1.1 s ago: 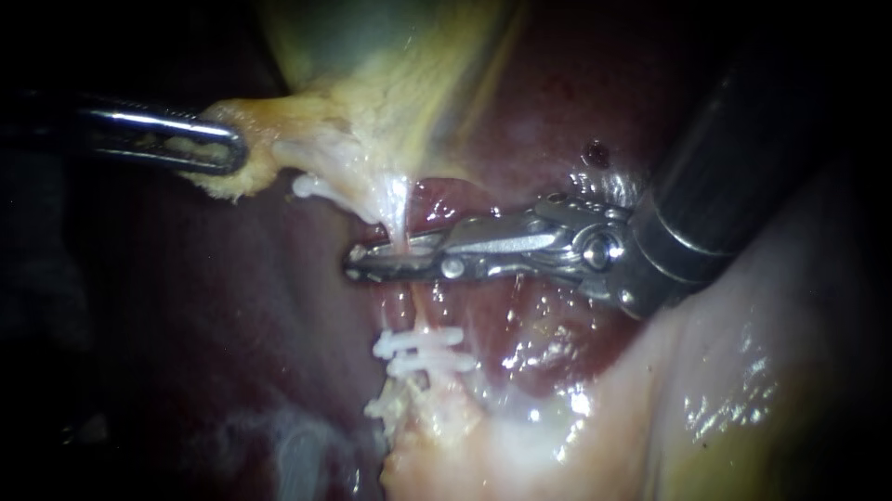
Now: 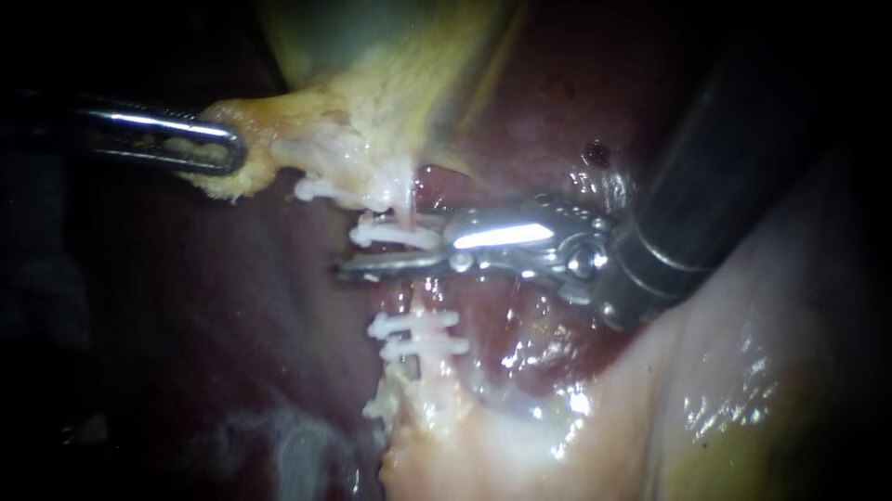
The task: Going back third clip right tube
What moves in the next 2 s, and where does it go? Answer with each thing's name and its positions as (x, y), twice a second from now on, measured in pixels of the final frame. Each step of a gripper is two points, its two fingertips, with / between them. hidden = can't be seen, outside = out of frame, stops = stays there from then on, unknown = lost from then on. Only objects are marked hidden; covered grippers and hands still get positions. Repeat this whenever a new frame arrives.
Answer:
white surgical clip: (394, 235) (399, 234) (401, 239) (411, 241) (426, 243)
left gripper: (245, 149)/(238, 163) (246, 151)/(239, 165) (245, 152)/(238, 166) (260, 157)/(253, 171) (285, 165)/(277, 179)
right gripper: (362, 223)/(336, 273) (403, 207)/(380, 269) (449, 223)/(439, 301) (484, 235)/(480, 321) (509, 235)/(508, 322)

